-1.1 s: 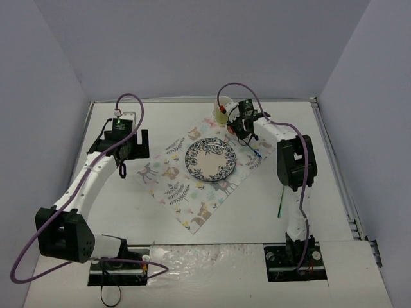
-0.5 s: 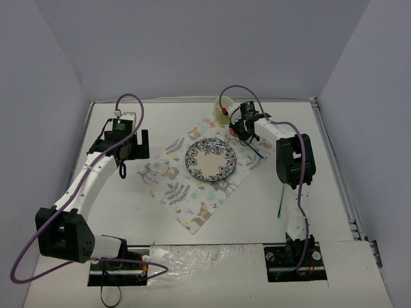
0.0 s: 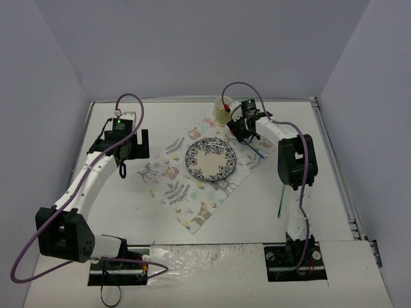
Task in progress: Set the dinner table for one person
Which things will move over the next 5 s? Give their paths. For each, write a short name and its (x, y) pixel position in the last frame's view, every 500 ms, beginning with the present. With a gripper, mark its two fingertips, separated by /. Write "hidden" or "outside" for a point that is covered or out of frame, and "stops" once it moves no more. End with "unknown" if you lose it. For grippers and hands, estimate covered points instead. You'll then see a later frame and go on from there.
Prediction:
iridescent fork: (283, 193) (283, 193) (283, 193) (283, 193) (275, 189) (236, 170) (188, 181) (184, 188) (183, 192) (182, 194) (182, 196)
robot's left gripper: (120, 155)/(144, 154) (119, 154)/(143, 153) (119, 154)/(143, 152) (119, 154)/(143, 152) (119, 154)/(143, 152) (117, 152)/(142, 150) (101, 161)/(127, 157) (93, 162)/(119, 156) stops
robot's right gripper: (239, 139)/(247, 133) (269, 148)/(289, 148) (274, 181)/(290, 187) (274, 186)/(286, 191) (276, 185)/(277, 186) (227, 155)/(228, 155) (183, 177)/(184, 176) (180, 185)/(181, 184) (179, 190)/(180, 189) (179, 191)/(180, 190) (177, 193)/(180, 191)

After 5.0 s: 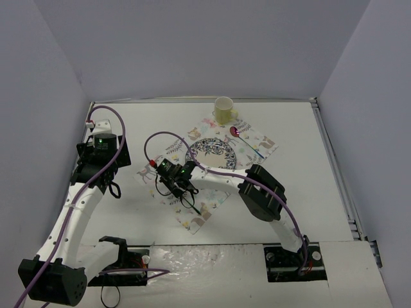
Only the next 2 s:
robot's left gripper: (93, 162)/(119, 156) (94, 162)/(121, 156) (88, 156)/(116, 148) (78, 164)/(109, 157) (83, 177)/(112, 169)
robot's right gripper: (178, 193)/(179, 191) (173, 189)/(185, 179) (213, 149)/(239, 141) (289, 147)/(320, 154) (310, 159)/(340, 171)

